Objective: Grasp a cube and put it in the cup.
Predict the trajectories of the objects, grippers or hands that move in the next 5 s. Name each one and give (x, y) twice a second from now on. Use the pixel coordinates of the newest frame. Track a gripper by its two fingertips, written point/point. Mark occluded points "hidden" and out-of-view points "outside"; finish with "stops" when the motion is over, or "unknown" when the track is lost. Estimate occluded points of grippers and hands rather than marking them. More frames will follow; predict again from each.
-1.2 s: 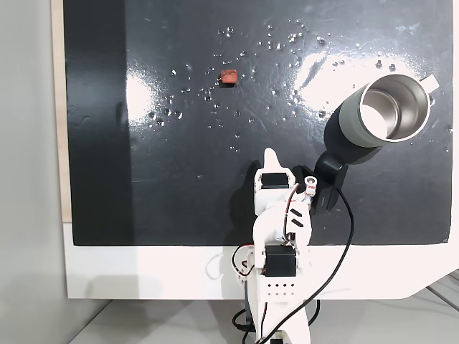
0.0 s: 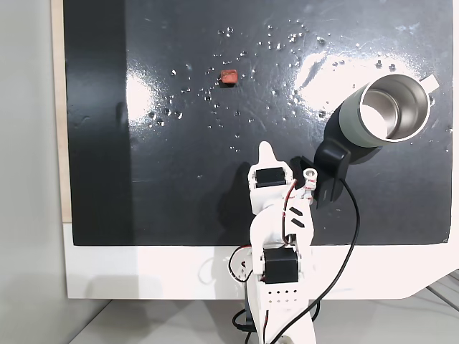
gripper: (268, 145)/(268, 145) (255, 98)/(255, 98) (237, 77)/(237, 77) (224, 79)/(224, 79) (230, 82)/(233, 57) (232, 83)/(235, 55) (232, 88)/(234, 63) (232, 88)/(234, 72) (231, 84)/(232, 78) (230, 69)/(231, 62) (257, 56)/(259, 48)

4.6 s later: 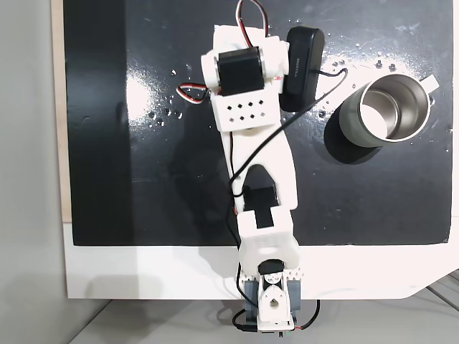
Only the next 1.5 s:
gripper: (234, 64)/(235, 56) (277, 54)/(280, 46) (412, 88)/(418, 80) (410, 111)/(414, 104)

